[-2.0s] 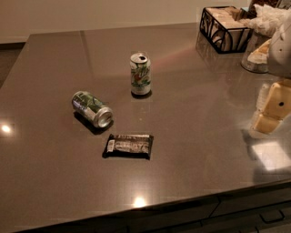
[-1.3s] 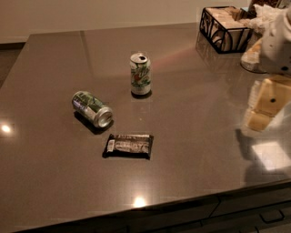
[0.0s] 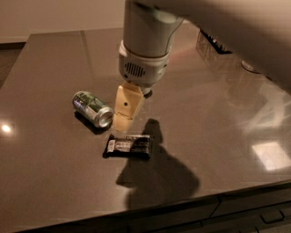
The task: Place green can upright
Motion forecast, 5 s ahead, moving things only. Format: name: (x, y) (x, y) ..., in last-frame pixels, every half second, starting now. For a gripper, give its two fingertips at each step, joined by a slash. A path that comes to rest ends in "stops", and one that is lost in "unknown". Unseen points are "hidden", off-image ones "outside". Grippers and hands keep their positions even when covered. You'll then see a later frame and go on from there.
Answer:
green soda can: (92, 109) (92, 109) (92, 109) (92, 109) (92, 109) (92, 110) (89, 111) (84, 112) (70, 112) (57, 112) (51, 109)
robot gripper: (118, 136)/(144, 86) (85, 137)/(132, 91) (64, 135)/(121, 94) (56, 130)/(115, 92) (51, 128)/(111, 92) (54, 127)/(105, 95) (67, 122)/(94, 101) (66, 120)/(87, 101) (47, 118)/(67, 98) (30, 115)/(48, 95) (24, 110)/(41, 92)

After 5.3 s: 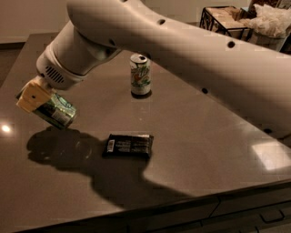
green soda can: (46, 107) (42, 100) (39, 93) (41, 90) (44, 90) (45, 89) (48, 89) (51, 90) (54, 91) (56, 91) (57, 90)
robot gripper: (20, 107)/(36, 90) (16, 101)/(33, 84) (15, 94)/(32, 77) (19, 91)/(35, 72) (24, 91)/(39, 70) (26, 90)/(42, 68) (29, 89)/(46, 69) (32, 88)/(50, 70) (35, 88)/(54, 71) (37, 87)/(57, 71) (39, 86)/(59, 71)

